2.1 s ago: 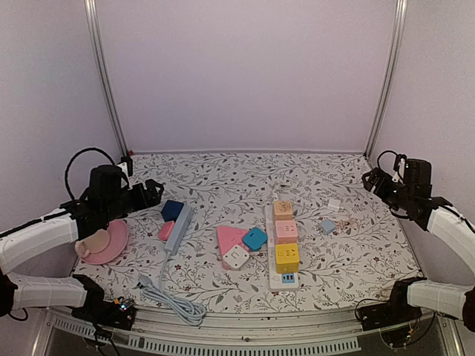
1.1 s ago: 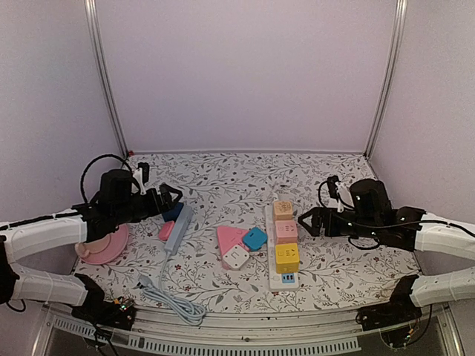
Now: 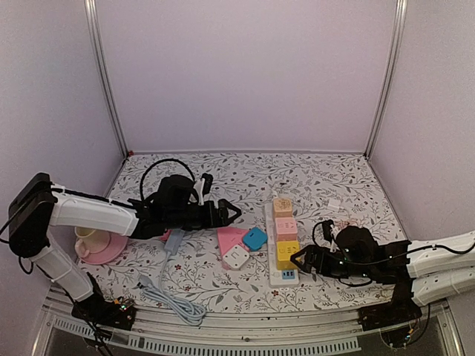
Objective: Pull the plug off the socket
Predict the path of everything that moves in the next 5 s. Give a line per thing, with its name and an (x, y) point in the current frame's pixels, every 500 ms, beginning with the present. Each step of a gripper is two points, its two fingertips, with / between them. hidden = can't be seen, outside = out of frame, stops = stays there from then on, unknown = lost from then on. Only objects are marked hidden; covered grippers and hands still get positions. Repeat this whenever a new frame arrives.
white power strip: (281, 244) (281, 242) (281, 242) (281, 241) (286, 239) (289, 238) (288, 236) (286, 234) (284, 234) stops
yellow cube plug: (288, 255) (287, 252) (287, 252) hidden (295, 248) (302, 246) (303, 245) (302, 244) (301, 246) (299, 247) (297, 248)
pink cube plug: (286, 230) (285, 228) (285, 228) (286, 227) (289, 224) (294, 222) (295, 221) (294, 220) (293, 221) stops
beige cube plug: (282, 208) (281, 206) (281, 206) (281, 206) (282, 204) (284, 204) (287, 202) stops
pink triangular socket with adapters: (237, 244) (237, 244) (237, 244) (237, 244) (235, 242) (229, 236) stops
robot's left gripper: (220, 218)/(241, 214) (230, 223)/(250, 218) (241, 227)/(260, 220) (254, 244)/(273, 235) (260, 243)/(280, 232) (263, 246)/(282, 237) (268, 249)/(283, 241) (275, 244)/(286, 238) (279, 240)/(286, 236) (278, 240)/(285, 236) (273, 240)/(280, 236)
robot's right gripper: (293, 260)/(315, 265) (293, 253)/(317, 257) (275, 253)/(306, 249) (275, 258)/(306, 251) (287, 251)/(315, 247) (287, 241)/(309, 240) (295, 236)/(311, 239) (289, 236)/(301, 241) (289, 236)/(301, 242) (283, 242)/(300, 248) (286, 243)/(304, 248)

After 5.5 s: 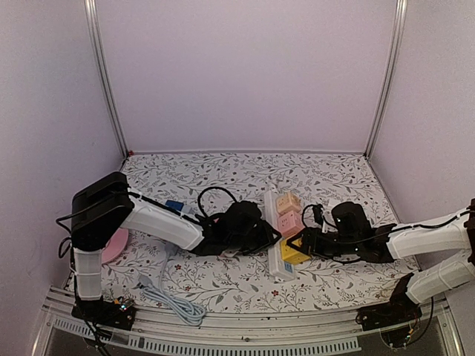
white power strip: (278, 235) (279, 236) (277, 236) (275, 236) (272, 236) (264, 238) stops
yellow cube plug: (295, 250) (297, 252) (296, 251) (300, 246) (307, 242) (319, 246) (322, 249) (323, 247) (323, 248) (334, 247) (338, 246)
pink cube plug: (290, 225) (292, 226) (290, 225) (288, 226) (285, 227) (278, 229) stops
beige cube plug: (288, 204) (289, 205) (286, 204) (285, 205) (283, 207) (276, 208) (277, 208) stops
robot's left gripper: (272, 240)/(279, 236) (272, 242)/(280, 238) (271, 241)/(279, 237) (270, 240)/(278, 236) (264, 240)/(272, 237) (256, 241)/(264, 238) stops
robot's right gripper: (288, 243)/(301, 248) (290, 245)/(304, 249) (287, 245)/(302, 247) (291, 241)/(305, 244) (299, 234)/(312, 237) (315, 243)/(328, 247) (316, 242)/(335, 248) (314, 221)/(336, 227) (280, 225)/(303, 228) (310, 234)/(330, 240) (293, 222)/(313, 229)

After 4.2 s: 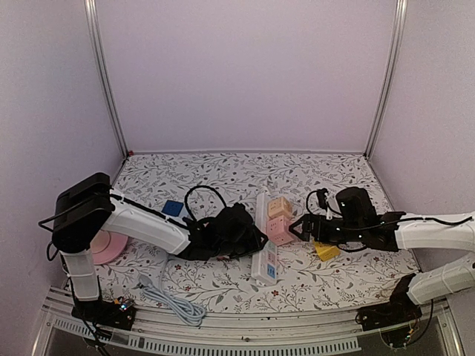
yellow cube plug: (326, 248) (338, 246) stops
robot's right gripper: (291, 228)/(312, 232) (308, 230)/(328, 237) (287, 227)/(308, 234) (276, 226)/(296, 234) (276, 225)/(287, 231) (280, 227)/(292, 233) (276, 227)/(290, 232) (285, 226)/(297, 232) (281, 227)/(295, 231) (289, 226)/(301, 231) (279, 227)/(294, 229)

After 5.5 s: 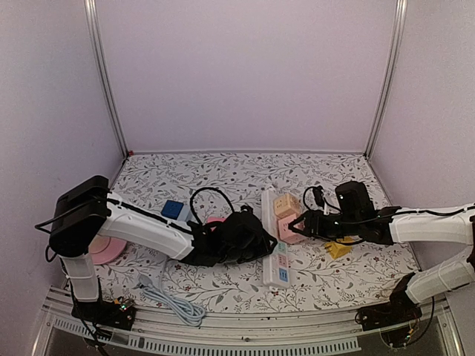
white power strip: (274, 238) (268, 239) (263, 240) stops
yellow cube plug: (339, 246) (339, 246) (340, 246) (340, 245) hidden (347, 240) hidden hidden hidden hidden (348, 239)
pink cube plug: (292, 229) (294, 229) (298, 235) (305, 245) (310, 245) (312, 245) (306, 247) (302, 248) (305, 247) (312, 247) (312, 247)
beige cube plug: (286, 206) (281, 208) (275, 209) stops
robot's right gripper: (291, 225)/(303, 229) (290, 229)/(303, 230) (302, 234)/(315, 237) (302, 244)/(313, 246) (306, 243)/(323, 245) (310, 240)/(332, 243) (303, 233)/(325, 235) (299, 250)/(320, 253) (305, 240)/(324, 243) (310, 239)/(322, 240) (286, 218)/(307, 222)

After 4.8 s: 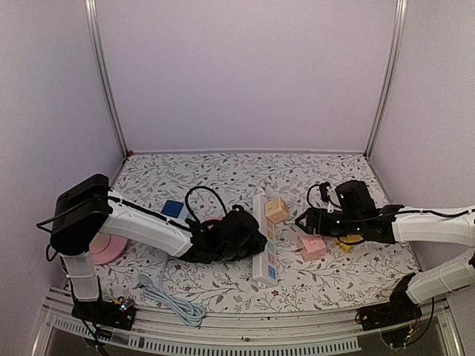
white power strip: (264, 240) (265, 240) (265, 240) (265, 240) (266, 240) (269, 243) (269, 244) (269, 244) stops
beige cube plug: (277, 210) (278, 211) (278, 211) (279, 211) (280, 212) (283, 214) (282, 215) (282, 214) (287, 216) (282, 215) (287, 216)
robot's left gripper: (256, 243)/(264, 239) (257, 243)/(265, 240) (257, 244)/(265, 240) (257, 244)/(265, 241) (257, 244)/(265, 241) (259, 247)/(267, 243) (260, 249)/(268, 245) stops
robot's right gripper: (295, 222)/(314, 225) (279, 217)/(300, 222) (277, 215)/(296, 223) (272, 203)/(286, 211) (274, 205)/(284, 213) (277, 206)/(289, 213) (278, 210)/(289, 218) (275, 207)/(288, 212) (283, 211)/(292, 218) (277, 210)/(288, 216) (281, 210)/(292, 216)

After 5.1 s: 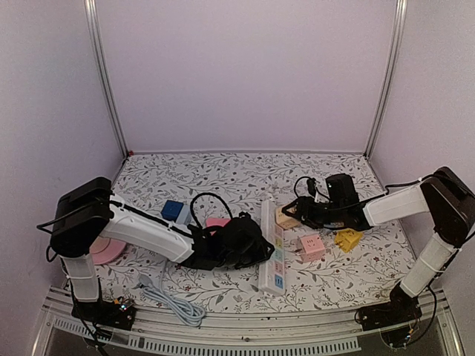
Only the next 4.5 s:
white power strip: (272, 246) (273, 247) (272, 244) (275, 245) (274, 244) (274, 244) (267, 242) (264, 240) (267, 237) (270, 231)
beige cube plug: (288, 217) (289, 217) (288, 213) (293, 216) (291, 214) (293, 214) (300, 210) (304, 209) (308, 212) (311, 213)
robot's left gripper: (262, 252)/(270, 248) (262, 252)/(270, 249) (262, 250)/(270, 247) (264, 252)/(272, 249) (263, 251)/(271, 248) (264, 251)/(272, 248) (254, 244)/(261, 240) (254, 243)/(262, 240) (257, 240)/(265, 238) (262, 233)/(270, 231)
robot's right gripper: (283, 211)/(294, 217) (284, 212)/(294, 219) (281, 207)/(294, 211) (289, 210)/(299, 217) (285, 210)/(297, 214) (288, 208)/(300, 213) (297, 204)/(307, 209) (299, 206)/(310, 210) (303, 206)/(314, 210) (305, 203)/(323, 209)

